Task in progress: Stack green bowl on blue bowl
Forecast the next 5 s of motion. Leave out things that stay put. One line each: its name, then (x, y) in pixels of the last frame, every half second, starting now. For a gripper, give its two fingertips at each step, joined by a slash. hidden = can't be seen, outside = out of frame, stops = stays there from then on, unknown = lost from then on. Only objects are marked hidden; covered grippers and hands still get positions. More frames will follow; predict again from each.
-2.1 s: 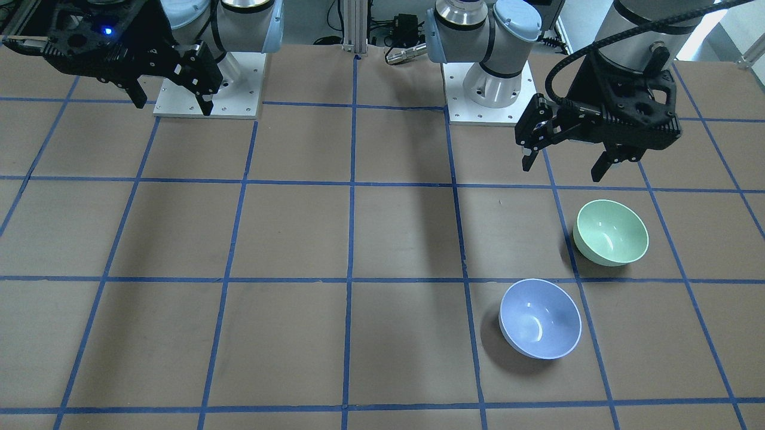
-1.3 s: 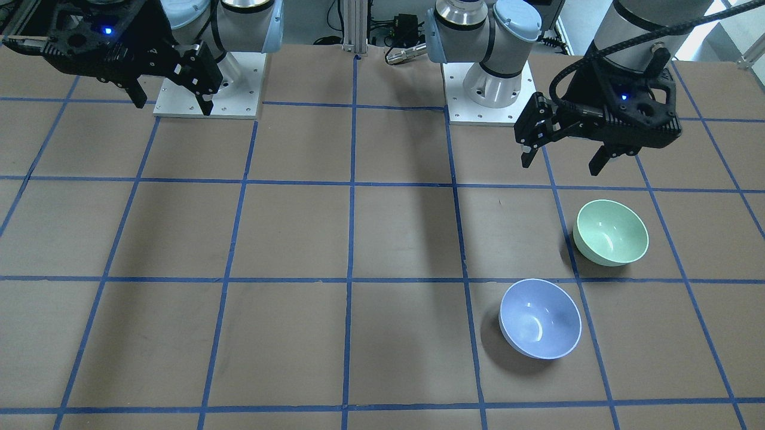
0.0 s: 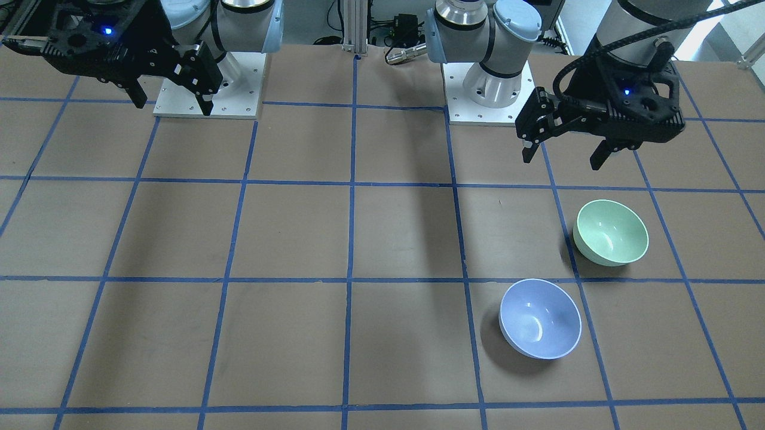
robot's left gripper: (588, 167)/(526, 160) (589, 167)/(527, 161) (610, 173)/(550, 168) (649, 184)/(595, 181) (659, 185)/(615, 186) (676, 203)/(639, 207) (677, 222)/(640, 225) (669, 233)/(633, 233) (659, 238)/(622, 237) (656, 239)/(620, 236) (650, 238)/(614, 235)

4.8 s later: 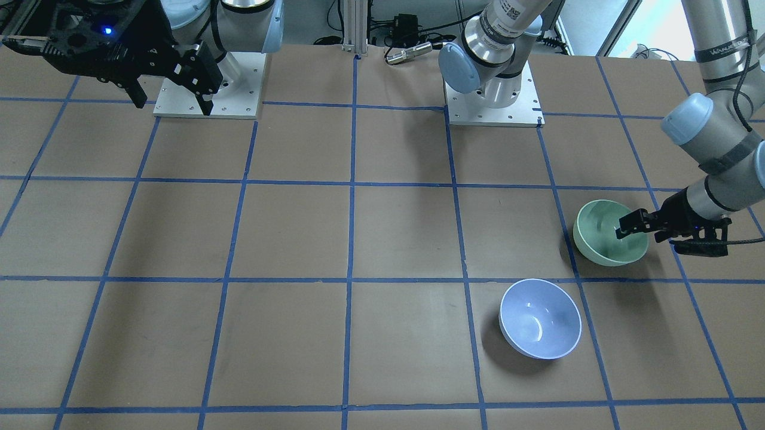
green bowl: (611, 233) (611, 233) (611, 233) (611, 232) (611, 230) (612, 228) (615, 229) (622, 234) (637, 243) (626, 260) (597, 283)
robot's left gripper: (653, 239)/(617, 236) (649, 237)/(614, 234) (643, 236)/(609, 232) (631, 237)/(614, 235) (624, 235)/(620, 235) (624, 235)/(620, 235) (627, 239)/(623, 239) (640, 238)/(637, 237) (660, 248)/(657, 248) (642, 264)/(639, 263) (613, 285)/(610, 285)

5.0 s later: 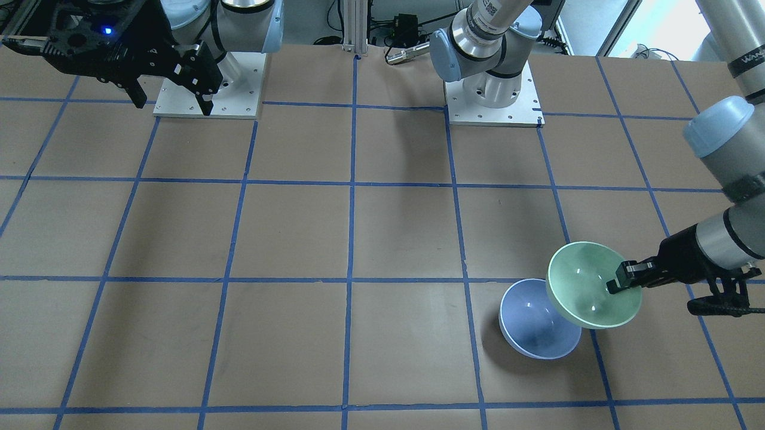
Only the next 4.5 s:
green bowl: (594, 285) (583, 294) (572, 303) (561, 311) (550, 313) stops
robot's left gripper: (612, 287)/(609, 287) (590, 307)/(587, 307) (585, 310)/(582, 310) (583, 310)/(579, 310) (599, 309)/(565, 309) (596, 297)/(552, 296) (580, 258)/(526, 254) (574, 205)/(514, 199) (562, 174)/(500, 168) (560, 167)/(499, 161)

